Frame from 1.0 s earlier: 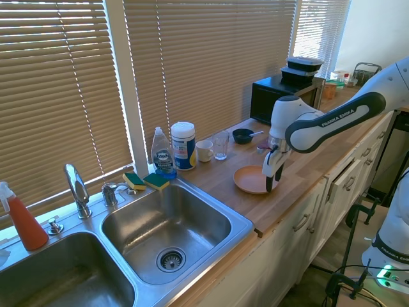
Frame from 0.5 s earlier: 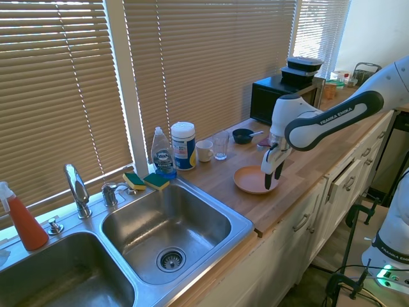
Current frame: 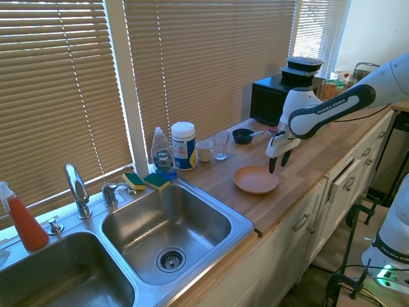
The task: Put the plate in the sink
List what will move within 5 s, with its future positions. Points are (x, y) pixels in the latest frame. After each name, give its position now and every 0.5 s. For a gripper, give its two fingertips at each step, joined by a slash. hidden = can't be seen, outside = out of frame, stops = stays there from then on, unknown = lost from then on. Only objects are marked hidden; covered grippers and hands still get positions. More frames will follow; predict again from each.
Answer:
orange plate: (256, 180) (256, 180) (256, 180) (255, 180) (253, 182) (250, 183) (247, 183) (238, 179) (219, 185) (194, 201) (168, 231)
gripper: (282, 168)/(271, 175) (273, 168)/(263, 173) (265, 173)/(256, 177) (262, 174)/(253, 178) (259, 176)/(254, 178) (257, 177)/(255, 178) (255, 177)/(255, 177) (250, 175)/(250, 175) (232, 173)/(232, 173) (211, 181)/(211, 181) (180, 216)/(180, 216)

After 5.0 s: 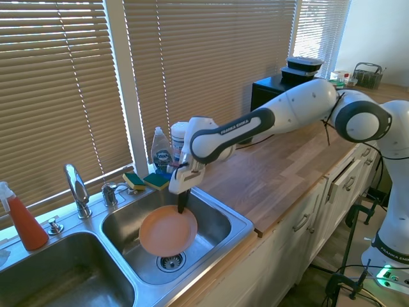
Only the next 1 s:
orange plate: (168, 231) (160, 257) (161, 260)
gripper: (180, 216)/(180, 216) (172, 239)/(172, 239) (170, 241)/(169, 242)

